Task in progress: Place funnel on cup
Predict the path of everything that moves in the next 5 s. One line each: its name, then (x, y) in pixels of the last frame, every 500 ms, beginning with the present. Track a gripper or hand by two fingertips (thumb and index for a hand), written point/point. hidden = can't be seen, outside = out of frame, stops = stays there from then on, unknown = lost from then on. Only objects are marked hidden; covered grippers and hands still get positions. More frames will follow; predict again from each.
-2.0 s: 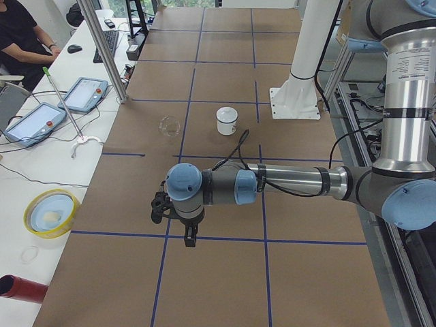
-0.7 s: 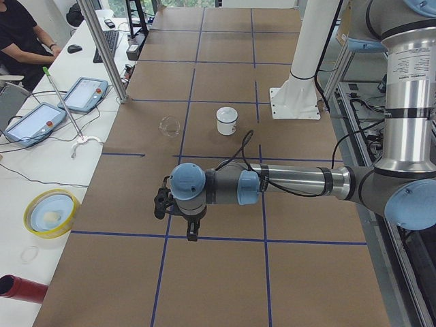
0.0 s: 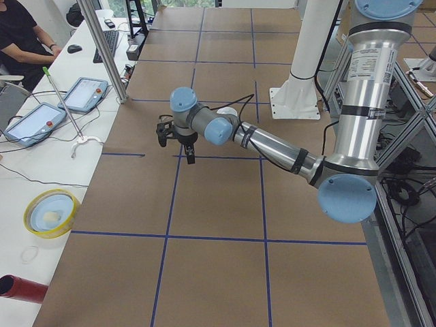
white round lid: (227, 114) (227, 114) (227, 114) (227, 114) (227, 114) (227, 114) (227, 113) (227, 113) (224, 108) (226, 113) (233, 128)
black robot gripper: (191, 163)/(191, 160) (205, 137)/(207, 134) (216, 117)/(219, 113) (220, 116)/(222, 112) (224, 115)/(226, 111) (226, 113)/(228, 110) (226, 113)/(228, 109) (227, 112)/(228, 109) (224, 107)/(226, 104) (226, 111)/(228, 109) (234, 127)/(235, 124)
human hand on the left: (54, 57)/(57, 59) (54, 57)/(57, 59) (54, 57)/(57, 59) (54, 57)/(57, 59) (54, 57)/(57, 59) (54, 57)/(57, 59) (54, 57)/(57, 59) (54, 57)/(57, 59) (54, 57)/(57, 59) (55, 52)/(58, 55) (56, 44)/(60, 47)

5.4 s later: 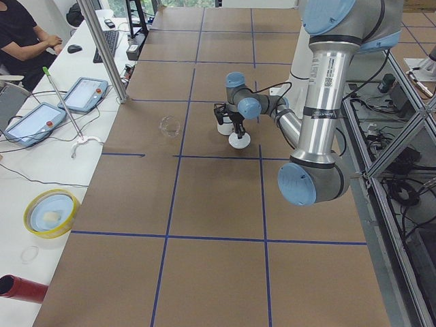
black robot gripper: (240, 138)/(241, 136) (240, 142)/(242, 139) (240, 144)/(242, 140) (238, 144)/(241, 140) (219, 137)/(223, 134) (201, 130)/(205, 127) (187, 126)/(192, 123) (180, 127)/(183, 123) (177, 128)/(181, 124) (174, 129)/(178, 126) (172, 129)/(175, 126)

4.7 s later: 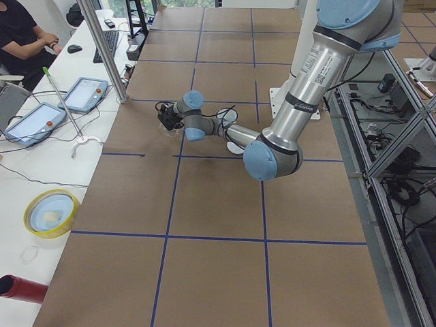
clear glass funnel: (170, 127) (170, 127) (170, 125) (171, 123) (182, 113) (196, 100) (208, 96) (219, 101) (228, 106) (228, 109) (228, 111)
black robot gripper: (173, 129)/(177, 126) (171, 129)/(174, 126) (170, 126)/(172, 125) (168, 122)/(171, 121) (177, 109)/(180, 108) (188, 94)/(191, 93) (199, 89)/(201, 88) (210, 96)/(213, 94) (219, 101)/(222, 100) (220, 104)/(223, 102) (221, 106)/(224, 105)
human hand on the left: (54, 36)/(58, 40) (54, 36)/(58, 40) (54, 36)/(58, 40) (53, 36)/(57, 40) (53, 36)/(57, 39) (53, 36)/(57, 39) (60, 36)/(65, 39) (77, 36)/(82, 38) (89, 36)/(95, 37) (72, 33)/(76, 34) (55, 29)/(58, 30)

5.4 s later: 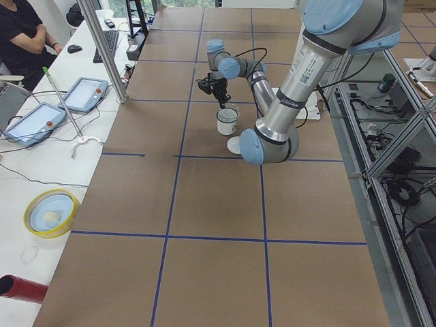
black robot gripper: (221, 108)/(224, 107) (221, 108)/(224, 107) (221, 108)/(225, 106) (220, 108)/(224, 105) (219, 108)/(223, 104) (207, 114)/(211, 110) (177, 134)/(177, 130) (169, 174)/(169, 170) (176, 228)/(177, 224) (183, 265)/(184, 261) (184, 258)/(185, 253)
human hand on the left: (42, 27)/(44, 28) (39, 28)/(39, 27) (36, 30)/(34, 26) stops

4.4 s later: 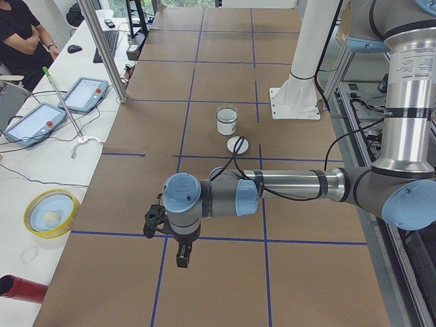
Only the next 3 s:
black robot gripper: (182, 268)/(183, 263) (184, 260)/(185, 255) (183, 254)/(184, 250) (182, 250)/(183, 246) stops

